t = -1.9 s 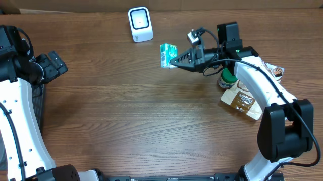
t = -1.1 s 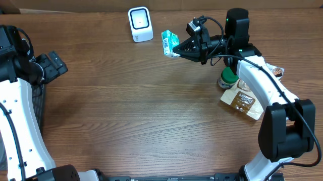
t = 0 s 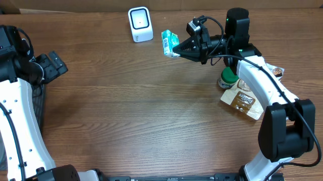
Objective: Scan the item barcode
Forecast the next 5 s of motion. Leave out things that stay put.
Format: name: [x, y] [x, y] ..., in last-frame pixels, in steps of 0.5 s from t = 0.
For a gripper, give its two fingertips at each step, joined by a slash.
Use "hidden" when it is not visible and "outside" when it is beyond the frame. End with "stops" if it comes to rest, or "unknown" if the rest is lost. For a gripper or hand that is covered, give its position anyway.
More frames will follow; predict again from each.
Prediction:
teal tissue pack: [171, 44] [173, 54] [175, 65] [177, 65] [158, 31] [142, 12] [141, 20] [141, 20] hidden hidden [241, 51]
robot's right gripper: [174, 53]/[174, 53] [174, 56]/[174, 56] [175, 69]/[175, 69] [187, 62]/[187, 62] [167, 16]/[167, 16] [148, 17]/[148, 17] [147, 23]/[147, 23] [146, 23]/[146, 23] [146, 22]/[146, 22] [193, 37]/[193, 37] [247, 62]/[247, 62]

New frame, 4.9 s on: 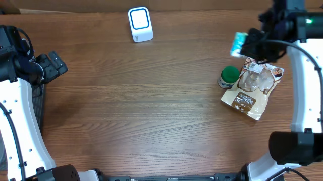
teal tissue pack: [239, 45] [248, 78] [251, 84] [254, 90] hidden [255, 90] stops
robot's right gripper: [243, 55]/[243, 55] [251, 84]/[252, 84] [251, 81]/[260, 85] [246, 73]/[262, 76] [239, 92]/[271, 95] [243, 74]/[277, 71] [229, 78]/[260, 70] [220, 100]/[248, 91] [220, 104]/[247, 96] [219, 106]/[245, 99] [219, 106]/[246, 99]

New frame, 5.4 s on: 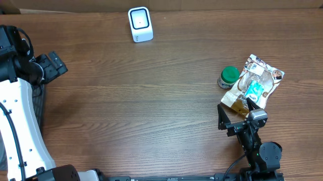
robot's left gripper: [36, 84]/[61, 67] [34, 82]/[62, 66] [43, 65]/[76, 54] [66, 70]/[98, 70] [75, 94]/[106, 95] [78, 99]/[108, 101] [85, 105]/[112, 106] stops

